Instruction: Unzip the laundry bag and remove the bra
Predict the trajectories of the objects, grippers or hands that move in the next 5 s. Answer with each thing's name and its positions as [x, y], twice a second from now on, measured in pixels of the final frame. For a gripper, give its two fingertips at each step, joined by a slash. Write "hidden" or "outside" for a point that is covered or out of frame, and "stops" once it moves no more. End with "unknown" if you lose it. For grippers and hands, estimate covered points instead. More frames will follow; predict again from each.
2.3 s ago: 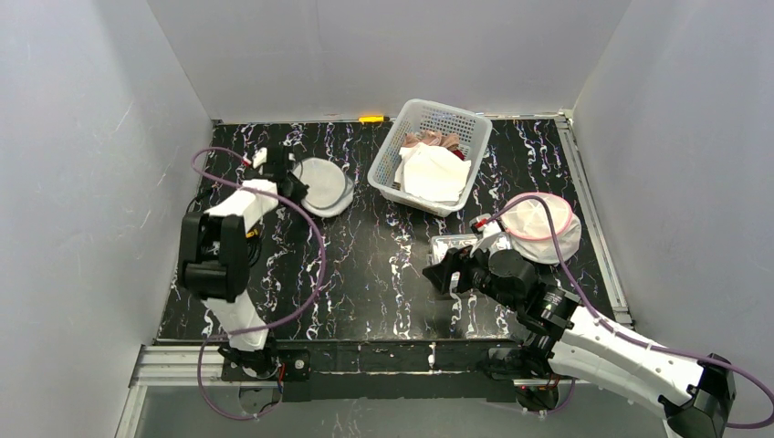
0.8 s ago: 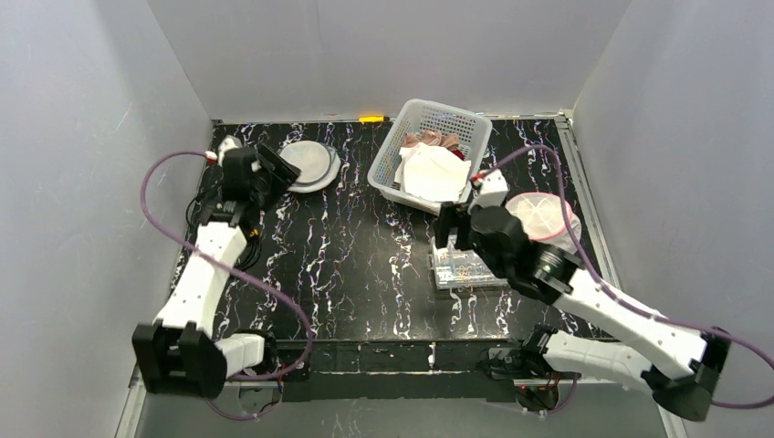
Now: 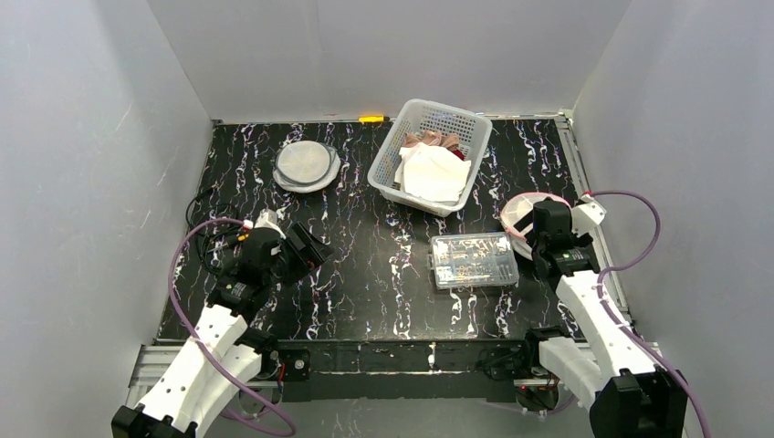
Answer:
white mesh laundry bag with pink zipper: [537, 225] [537, 225] [536, 223] [532, 191] [476, 218] [419, 246] [395, 260] stops
robot's left gripper: [311, 267]/[333, 250] [312, 272]/[333, 256] [312, 273]/[332, 257] [307, 258]/[328, 242] [286, 252]/[308, 235] [304, 273]/[325, 259] [331, 283]/[342, 268] [347, 280]/[356, 265] [354, 283]/[362, 270] stops
robot's right gripper: [529, 222]/[552, 245] [533, 226]/[549, 246] [541, 226]/[541, 226] [535, 168]/[535, 168] [409, 179]/[409, 179] [387, 245]/[387, 245] [407, 263]/[407, 263] [406, 264]/[406, 264] [400, 265]/[400, 265] [400, 266]/[400, 266] [412, 274]/[417, 277]

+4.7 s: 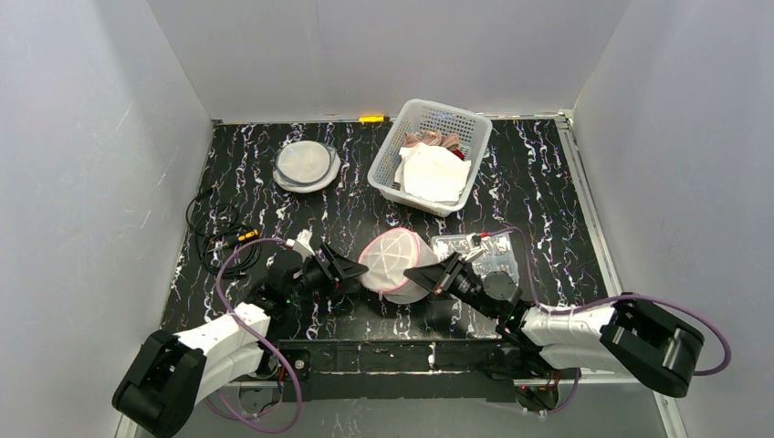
white mesh laundry bag with pink zipper: [398, 265] [395, 265] [392, 266] [387, 264] [379, 267] [389, 272] [401, 276] [401, 275] [392, 275] [356, 254] [340, 245]
robot's left gripper: [358, 280]/[366, 268] [358, 277]/[367, 266] [359, 277]/[368, 267] [359, 274]/[368, 264] [355, 258]/[359, 250] [355, 265]/[357, 251] [357, 278]/[361, 260] [362, 278]/[367, 260] [366, 268]/[366, 267] [351, 243]/[351, 242] [324, 221]/[326, 220]
robot's right gripper: [405, 270]/[405, 270] [413, 278]/[424, 283] [402, 282]/[414, 286] [397, 276]/[397, 276] [384, 260]/[384, 260] [397, 263]/[397, 263] [407, 258]/[407, 258] [404, 262]/[404, 262] [402, 264]/[402, 264] [399, 253]/[414, 244] [399, 252]/[421, 243]

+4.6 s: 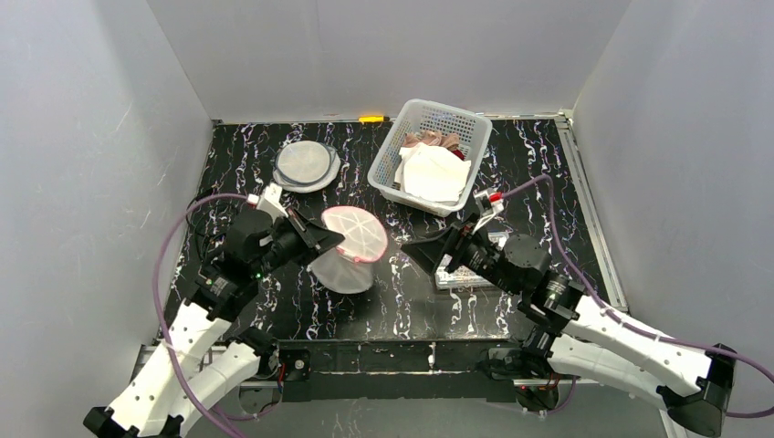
white mesh laundry bag with pink zipper: [348, 249] [338, 244] [338, 250] [366, 252] [369, 253] [370, 254] [364, 251] [359, 249] stops
robot's left gripper: [342, 236]/[343, 235] [324, 221]/[326, 220] [337, 233]/[339, 232] [357, 235]/[358, 234] [359, 236]/[360, 235] [359, 238]/[359, 237] [348, 234]/[348, 232] stops
robot's right gripper: [403, 244]/[422, 235] [391, 257]/[412, 248] [396, 253]/[412, 251] [387, 266]/[401, 254] [387, 263]/[399, 250] [379, 264]/[387, 252] [371, 269]/[376, 260] [364, 264]/[370, 260] [363, 258]/[369, 256] [362, 253]/[366, 251] [360, 251]/[364, 250]

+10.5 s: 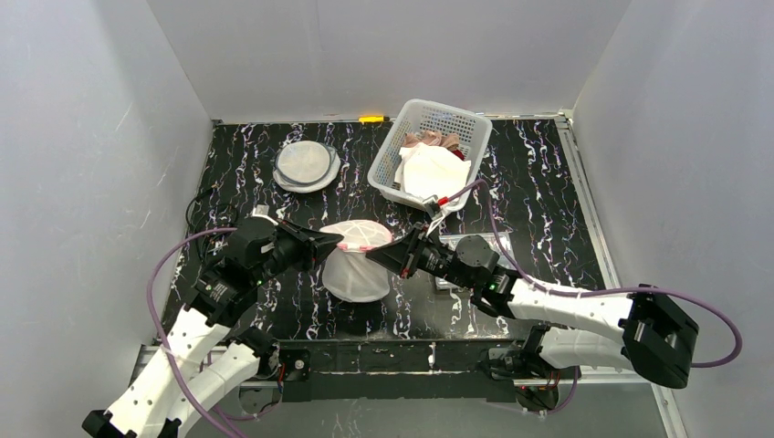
white mesh laundry bag with pink zipper: [357, 260] [364, 257] [383, 255] [379, 256] [378, 258] [375, 258] [379, 260] [389, 254] [392, 257] [387, 259] [385, 260]
robot's left gripper: [341, 237]/[341, 235] [359, 238]/[360, 237] [361, 256]/[379, 245] [351, 282]/[365, 265] [366, 286]/[378, 272] [367, 283]/[372, 276] [366, 276]/[368, 275] [379, 253]/[380, 253] [379, 256]/[380, 256] [353, 268]/[370, 260] [358, 288]/[373, 275]
robot's right gripper: [368, 251]/[368, 251] [385, 264]/[385, 264] [396, 274]/[396, 274] [387, 283]/[387, 283] [378, 283]/[378, 283] [377, 283]/[377, 283] [390, 281]/[390, 281] [402, 273]/[402, 273] [398, 278]/[398, 278] [390, 285]/[390, 285] [384, 290]/[384, 290]

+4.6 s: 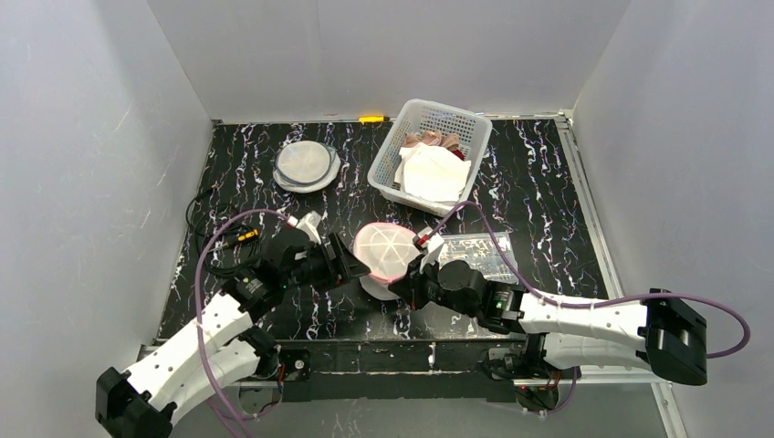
robot's left gripper: [352, 279]/[369, 269] [363, 285]/[376, 273] [371, 277]/[372, 276] [373, 279]/[374, 278] [390, 249]/[391, 249] [382, 265]/[385, 265] [367, 274]/[384, 267] [376, 281]/[383, 275] [376, 275]/[377, 274] [371, 262]/[372, 261] [383, 248]/[391, 246]

